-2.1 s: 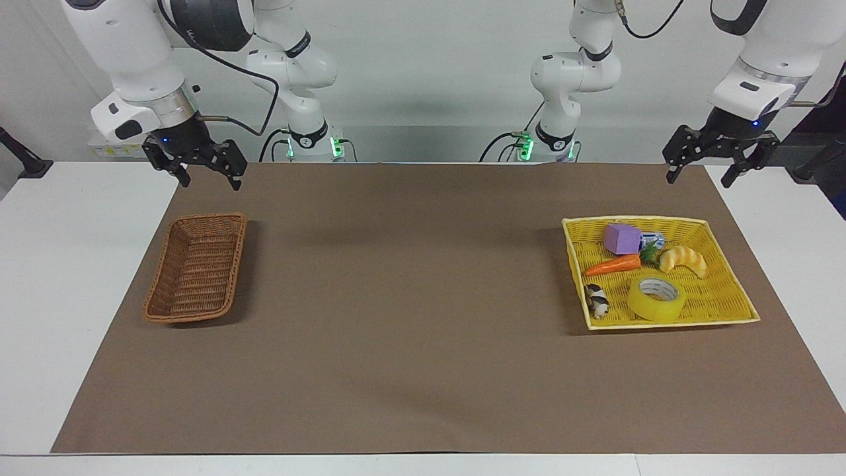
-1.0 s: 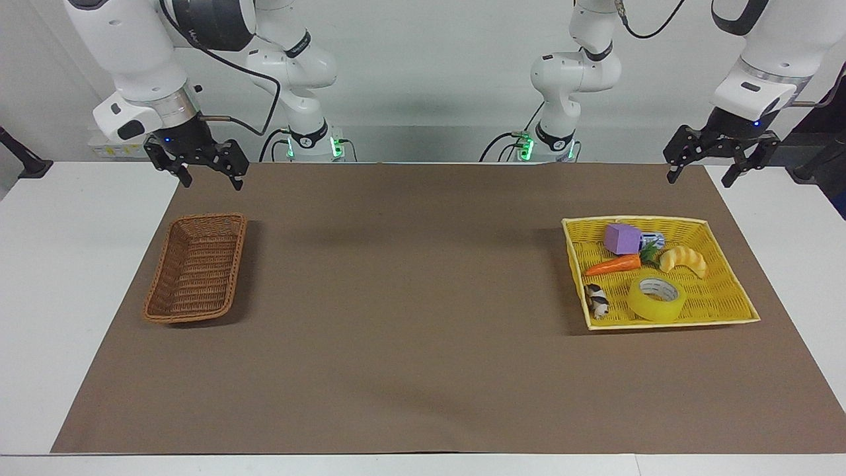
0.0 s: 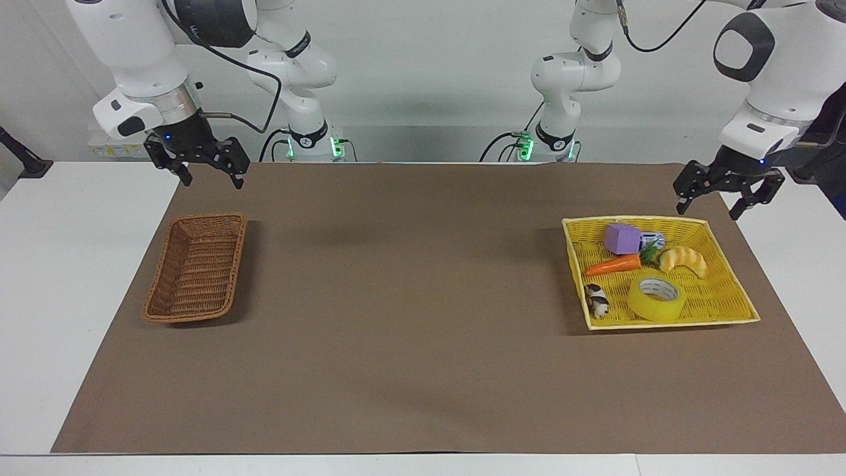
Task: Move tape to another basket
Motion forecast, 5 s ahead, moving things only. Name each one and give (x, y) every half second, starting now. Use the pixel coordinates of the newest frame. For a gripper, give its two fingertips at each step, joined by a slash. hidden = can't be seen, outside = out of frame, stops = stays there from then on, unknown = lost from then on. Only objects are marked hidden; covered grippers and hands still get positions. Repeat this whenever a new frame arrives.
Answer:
yellow tape roll: (657, 297) (657, 297) (657, 297) (657, 298) (656, 292) (630, 281) (549, 270) (478, 254) (430, 236) (405, 227) (395, 224)
robot's left gripper: (683, 212)/(732, 217) (663, 244)/(709, 250) (660, 279)/(702, 284) (660, 298)/(697, 302) (676, 304)/(687, 305) (655, 283)/(665, 285) (563, 276)/(572, 277) (492, 260)/(501, 261) (442, 241)/(450, 242) (414, 229)/(422, 230) (408, 226)/(417, 227)
robot's right gripper: (190, 182)/(238, 185) (191, 182)/(238, 185) (191, 183)/(239, 186) (192, 183)/(239, 186) (192, 183)/(239, 186) (207, 185)/(251, 185) (244, 200)/(281, 189) (302, 215)/(336, 199) (350, 221)/(385, 207) (367, 228)/(402, 215) (376, 232)/(393, 226)

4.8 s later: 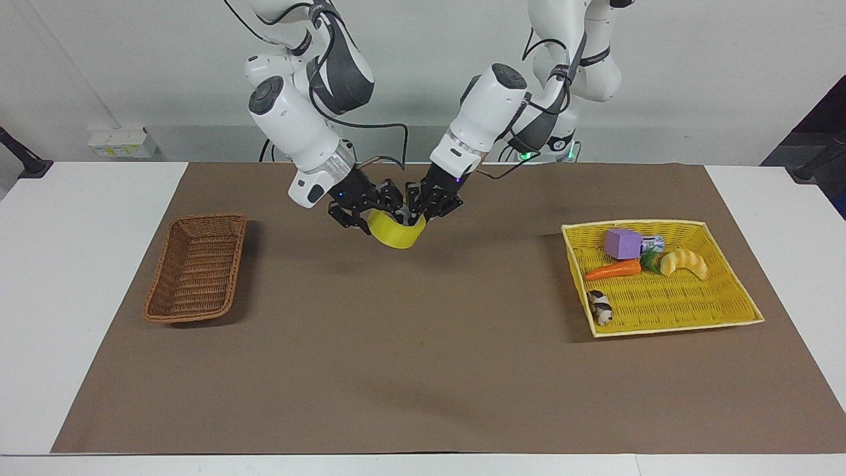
yellow tape roll: (397, 225) (394, 223) (389, 223) (365, 226) (317, 232) (263, 235) (215, 233) (203, 230) (197, 238) stops
robot's left gripper: (409, 226)/(417, 227) (407, 225)/(416, 226) (401, 223)/(430, 228) (425, 229)/(459, 234) (495, 247)/(532, 252) (590, 255)/(636, 263) (634, 218)/(685, 226) (642, 173)/(693, 181) stops
robot's right gripper: (370, 232)/(400, 221) (382, 231)/(387, 230) (380, 229)/(380, 229) (358, 228)/(358, 228) (303, 235)/(303, 235) (247, 240)/(247, 240) (204, 235)/(204, 235) (192, 231)/(192, 231) (188, 238)/(199, 239) (165, 235)/(202, 239) (162, 235)/(199, 239)

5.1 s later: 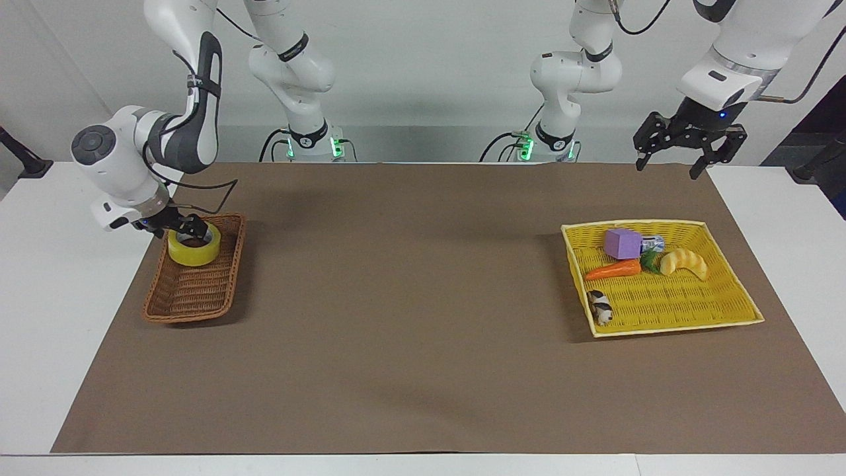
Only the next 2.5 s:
robot's right gripper: (162, 236)/(200, 239) (164, 247)/(205, 252) (203, 250)/(247, 256) (195, 202)/(243, 205) (190, 175)/(240, 176) (194, 166)/(242, 167)

